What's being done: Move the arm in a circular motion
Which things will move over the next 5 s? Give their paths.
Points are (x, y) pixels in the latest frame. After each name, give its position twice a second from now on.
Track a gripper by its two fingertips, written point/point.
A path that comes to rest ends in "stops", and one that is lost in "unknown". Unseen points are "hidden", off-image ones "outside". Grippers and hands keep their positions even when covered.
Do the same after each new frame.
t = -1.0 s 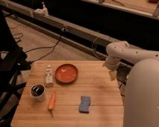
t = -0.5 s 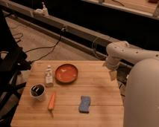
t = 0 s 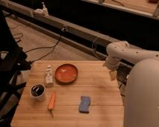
robot's right gripper: (112, 80)/(104, 67) (112, 80)/(104, 68) (109, 77)/(106, 71) (107, 74)/(106, 73) (113, 75)/(113, 74) (108, 68)/(108, 67) (95, 72)/(95, 71) (103, 80)/(102, 79) (112, 75)/(111, 74) (103, 70)/(102, 69) (93, 74)/(92, 74)

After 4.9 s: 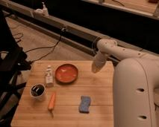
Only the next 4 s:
robot's right gripper: (94, 73)/(94, 72) (93, 80)/(92, 80) (106, 80)/(106, 80) (99, 72)/(98, 71) (88, 76)/(87, 75) (95, 80)/(95, 79) (101, 73)/(101, 72) (92, 72)/(91, 72) (90, 79)/(90, 78)

